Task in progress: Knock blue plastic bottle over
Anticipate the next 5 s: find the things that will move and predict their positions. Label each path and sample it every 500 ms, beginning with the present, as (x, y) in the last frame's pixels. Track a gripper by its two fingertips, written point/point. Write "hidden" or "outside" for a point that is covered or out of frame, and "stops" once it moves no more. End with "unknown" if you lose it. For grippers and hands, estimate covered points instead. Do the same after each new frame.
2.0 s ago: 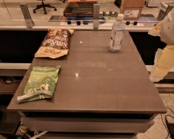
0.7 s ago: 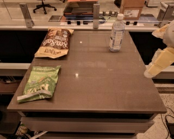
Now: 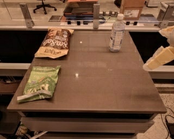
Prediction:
clear plastic bottle with blue label: (117, 34) (117, 34) (117, 34) (117, 34) (117, 34) (117, 34) (117, 34) (117, 34) (117, 34) (112, 35) (110, 35)
robot gripper with yellow fingers: (145, 68)/(160, 32) (139, 61)/(160, 31) (133, 54)/(158, 28) (126, 48)/(148, 25) (120, 43)/(140, 23) (116, 43)/(134, 24) (113, 42)/(130, 25) (110, 42)/(127, 26) (107, 41)/(123, 27) (106, 39)/(115, 30) (106, 38)/(112, 31)

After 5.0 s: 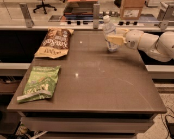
clear plastic bottle with blue label: (110, 35) (110, 35) (111, 34) (114, 32) (118, 30) (120, 30) (120, 35) (119, 39) (116, 44) (113, 48) (112, 49)
robot gripper with yellow fingers: (106, 38)/(112, 31) (106, 38)/(112, 30) (106, 37)/(113, 30) (109, 35)/(115, 28) (112, 34)/(116, 26) (114, 34)/(117, 26) (114, 38)/(117, 30) (112, 42)/(115, 34) (109, 47)/(112, 40) (107, 51)/(110, 44) (105, 53)/(108, 46)

